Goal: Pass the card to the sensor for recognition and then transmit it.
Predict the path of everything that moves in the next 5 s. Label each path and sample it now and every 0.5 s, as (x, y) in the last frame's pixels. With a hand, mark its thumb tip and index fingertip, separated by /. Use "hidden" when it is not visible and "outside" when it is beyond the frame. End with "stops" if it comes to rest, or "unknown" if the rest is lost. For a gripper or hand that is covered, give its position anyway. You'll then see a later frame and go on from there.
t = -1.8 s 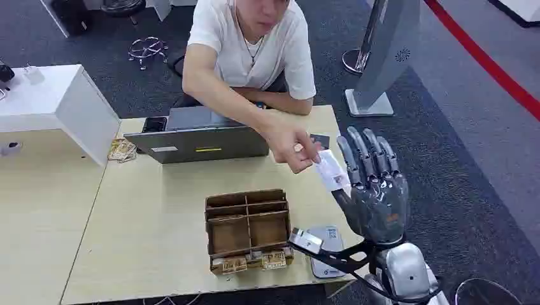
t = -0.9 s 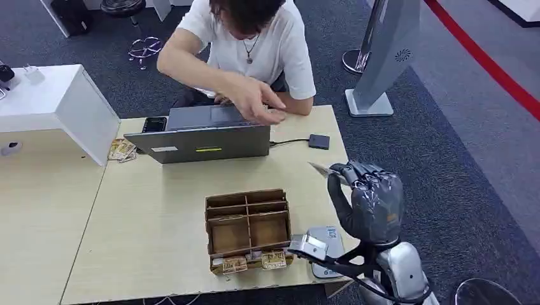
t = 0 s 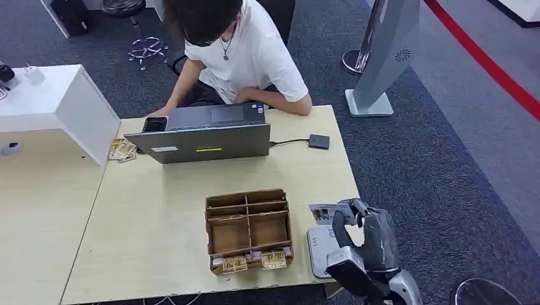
white printed card: (332, 214) (332, 224) (332, 233) (332, 243) (333, 248) (334, 247) (336, 246) (340, 243) (348, 234) (357, 213) (350, 184)
robot hand: (338, 214)/(342, 203) (337, 224)/(342, 213) (336, 235)/(342, 222) (336, 244)/(343, 231) (337, 248)/(344, 236) (339, 248)/(346, 236) (340, 247)/(347, 234) (343, 243)/(350, 231) (348, 235)/(353, 224) (352, 216)/(355, 205) (346, 187)/(350, 177)
human hand on the right: (239, 94)/(237, 101) (238, 93)/(236, 101) (238, 92)/(235, 101) (237, 91)/(235, 101) (238, 91)/(235, 100) (239, 91)/(235, 100) (239, 91)/(236, 100) (240, 91)/(236, 100) (240, 91)/(236, 100) (231, 84)/(228, 92) (246, 87)/(252, 99)

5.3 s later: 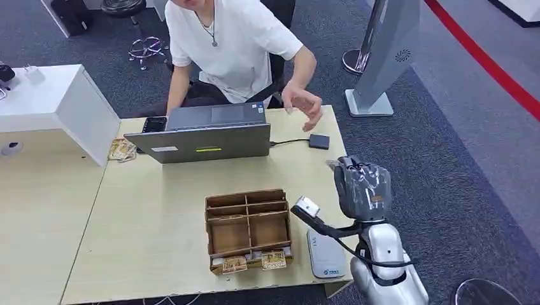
white printed card: (343, 166) (325, 153) (319, 132) hidden hidden hidden hidden hidden hidden hidden hidden
robot hand: (338, 169)/(342, 158) (320, 159)/(323, 149) (310, 175)/(316, 129) (295, 204)/(298, 153) (281, 233)/(280, 177) (275, 241)/(272, 187) (274, 234)/(269, 189) (273, 228)/(266, 191) (273, 225)/(266, 193) (273, 225)/(267, 197) (273, 225)/(268, 205)
human hand on the right: (289, 111)/(305, 130) (307, 152)/(321, 149) (302, 138)/(321, 131) (272, 117)/(282, 118) (242, 96)/(243, 104) (232, 88)/(228, 99) stops

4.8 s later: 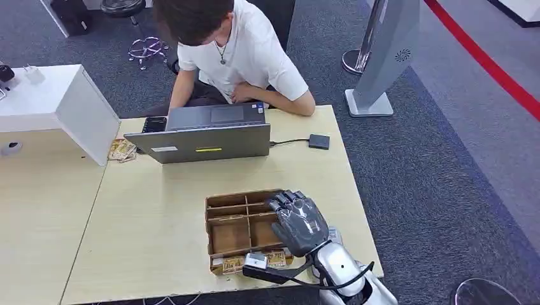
small yellow card: hidden hidden hidden hidden hidden (264, 200) (261, 183) (256, 154) (242, 123) (193, 79) (214, 90)
robot hand: (273, 225)/(268, 202) (273, 226)/(268, 208) (270, 224)/(265, 206) (267, 220)/(263, 205) (263, 213)/(261, 200) (261, 206)/(258, 195) (257, 189)/(255, 179) (253, 161)/(251, 149) (252, 150)/(247, 129) (249, 167)/(240, 110) (237, 184)/(254, 116)
human hand on the left: outside outside outside outside outside outside (207, 98)/(202, 106) (237, 85)/(236, 99) (246, 116)/(242, 126) (192, 76)/(200, 84) (216, 85)/(213, 92)
human hand on the right: (236, 87)/(232, 99) (235, 85)/(231, 99) (232, 84)/(229, 98) (231, 85)/(229, 98) (230, 85)/(228, 98) (231, 85)/(228, 98) (231, 86)/(228, 98) (230, 88)/(227, 99) (230, 88)/(226, 98) (225, 86)/(223, 98) (219, 82)/(218, 99)

